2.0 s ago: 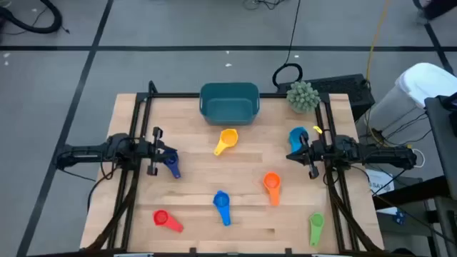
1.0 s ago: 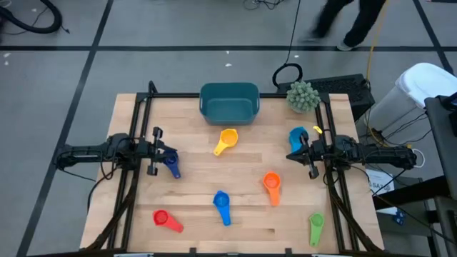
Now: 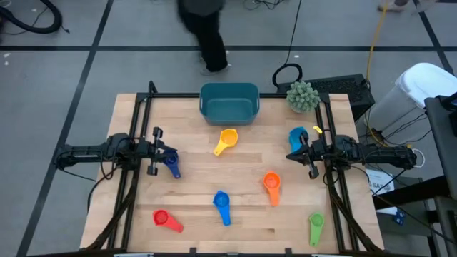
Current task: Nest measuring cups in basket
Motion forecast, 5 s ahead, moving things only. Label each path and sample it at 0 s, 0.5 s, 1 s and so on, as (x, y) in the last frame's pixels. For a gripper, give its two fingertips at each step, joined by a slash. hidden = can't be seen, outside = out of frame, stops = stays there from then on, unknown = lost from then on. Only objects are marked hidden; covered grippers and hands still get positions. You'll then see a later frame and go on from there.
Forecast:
robot's left gripper: (178, 152)/(177, 155) (178, 152)/(177, 155) (175, 150)/(174, 153) (168, 136)/(167, 139) (176, 117)/(176, 121) (184, 112)/(184, 116) (185, 111)/(185, 115) (189, 98)/(192, 110) (178, 112)/(180, 125) (177, 126)/(180, 137) (210, 128)/(212, 142)
robot's right gripper: (286, 159)/(286, 159) (286, 159)/(286, 159) (287, 158)/(287, 158) (291, 153)/(291, 153) (301, 124)/(301, 124) (288, 109)/(288, 109) (279, 118)/(279, 118) (277, 94)/(278, 90) (265, 149)/(265, 146) (260, 163)/(258, 150) (279, 154)/(278, 140)

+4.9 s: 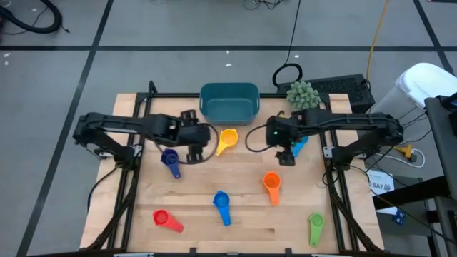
yellow measuring cup: (226, 141) (226, 141) (226, 141) (226, 141) (225, 142) (224, 143) (224, 155) (224, 162) stops
robot's left gripper: (204, 128)/(206, 142) (225, 135)/(226, 147) (228, 140)/(229, 152) (229, 139)/(229, 150) (229, 143)/(230, 154) (229, 146)/(229, 152) (229, 161)/(229, 162) (228, 172)/(227, 174) (229, 169)/(228, 174) (246, 164)/(244, 178) (248, 156)/(247, 170)
robot's right gripper: (275, 156)/(274, 142) (291, 155)/(293, 142) (292, 162)/(294, 150) (288, 162)/(289, 150) (287, 164)/(288, 152) (287, 165)/(287, 153) (287, 165)/(287, 153) (287, 165)/(288, 153) (288, 167)/(288, 155) (290, 167)/(290, 154) (282, 182)/(282, 170)

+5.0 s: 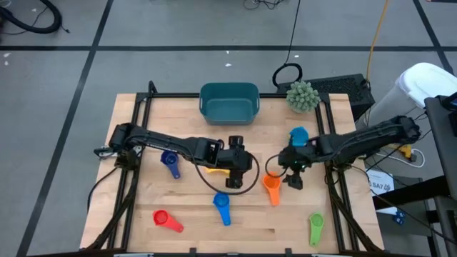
navy blue measuring cup: (171, 162) (171, 162) (171, 162) (171, 162) (171, 162) (171, 162) (171, 162) (171, 163) (173, 164) (176, 165) (183, 168)
robot's left gripper: (248, 156)/(247, 170) (233, 153)/(232, 166) (218, 169)/(219, 181) (188, 149)/(193, 160) (163, 143)/(171, 150) (154, 150)/(164, 155) (157, 153)/(167, 157) (161, 155)/(170, 159) (161, 153)/(169, 158) (171, 155)/(174, 157) (178, 156)/(178, 157)

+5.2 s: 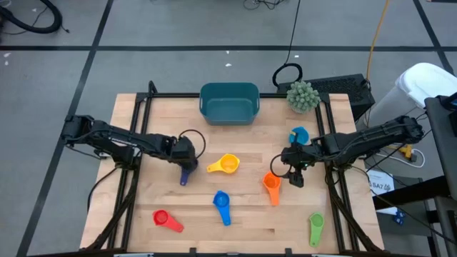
navy blue measuring cup: (187, 169) (195, 163) (211, 160) (222, 161) stops
robot's left gripper: (187, 157)/(187, 158) (197, 151)/(197, 151) (218, 150)/(218, 150) (231, 154)/(231, 154) (231, 152)/(231, 152) (231, 153)/(231, 153) (230, 154)/(230, 155) (231, 151)/(230, 159) (232, 145)/(231, 154) (232, 151)/(231, 156) (232, 153)/(232, 158)

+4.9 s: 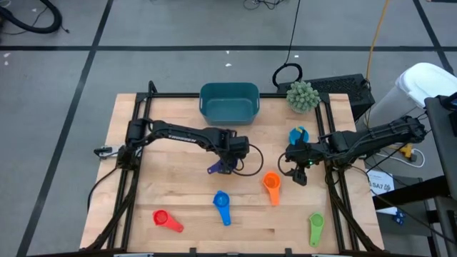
robot's left gripper: (233, 153)/(232, 158) (230, 151)/(229, 156) (233, 156)/(233, 162) (222, 171)/(225, 176) (214, 184)/(217, 188) (219, 175)/(222, 180) (214, 172)/(216, 177) (211, 170)/(213, 176) (205, 169)/(207, 174) stops
robot's right gripper: (284, 175)/(285, 162) (284, 175)/(285, 162) (286, 175)/(286, 162) (285, 174)/(286, 162) (286, 175)/(287, 163) (279, 180)/(279, 167) (273, 186)/(268, 172) (272, 172)/(269, 159) (271, 183)/(265, 171) (269, 184)/(264, 174) (267, 176)/(267, 176)

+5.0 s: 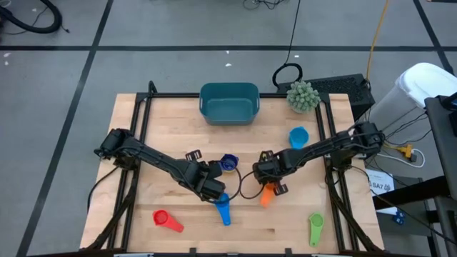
orange measuring cup: (269, 188) (248, 173) (231, 163) (225, 162) stops
robot's left gripper: (205, 170)/(207, 175) (205, 169)/(206, 174) (201, 161)/(203, 167) (199, 153)/(202, 158) (198, 152)/(201, 157) (198, 152)/(201, 157) (196, 154)/(199, 160) (199, 156)/(202, 162) stops
robot's right gripper: (267, 176)/(267, 176) (248, 163)/(248, 163) (234, 152)/(234, 152) (228, 152)/(228, 152) (230, 155)/(230, 155) (230, 155)/(230, 155) (228, 157)/(229, 153) (223, 154)/(225, 147) (227, 164)/(227, 160) (227, 159)/(227, 159) (230, 157)/(230, 157)

